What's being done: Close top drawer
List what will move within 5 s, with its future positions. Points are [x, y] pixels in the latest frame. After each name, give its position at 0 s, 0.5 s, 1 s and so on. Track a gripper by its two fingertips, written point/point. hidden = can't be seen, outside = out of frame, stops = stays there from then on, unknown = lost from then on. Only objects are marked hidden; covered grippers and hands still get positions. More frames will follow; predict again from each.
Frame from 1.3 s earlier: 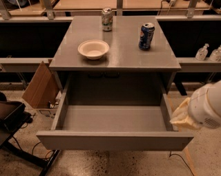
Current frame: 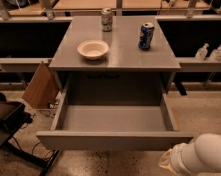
gray top drawer: [115, 110] [114, 107] [114, 98] [114, 93] [114, 90] [114, 88] [114, 87] [114, 85] [114, 85] [114, 85] [114, 82]
robot gripper with yellow fingers: [159, 165]/[160, 162] [160, 152]/[161, 148] [159, 139]/[160, 136] [156, 126]/[157, 123] [151, 118]/[152, 115] [150, 116]/[152, 113] [151, 115]/[152, 112] [152, 114]/[153, 111] [152, 113]/[153, 111] [152, 113]/[153, 111] [151, 121]/[157, 103]

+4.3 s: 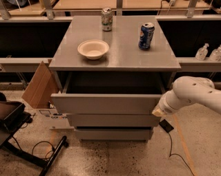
gray top drawer: [114, 85] [114, 83] [114, 78] stops
robot gripper with yellow fingers: [152, 113]/[153, 111] [152, 117]/[155, 107] [151, 129]/[161, 96] [151, 127]/[159, 99] [151, 122]/[157, 104] [151, 117]/[154, 110] [151, 115]/[152, 112] [150, 114]/[152, 111] [152, 108]/[153, 105] [155, 102]/[156, 100] [156, 101]/[157, 98]

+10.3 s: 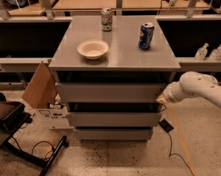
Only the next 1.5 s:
robot gripper with yellow fingers: [156, 100]/[157, 98] [158, 105]/[159, 102] [160, 110]/[161, 107] [169, 103]/[169, 99]

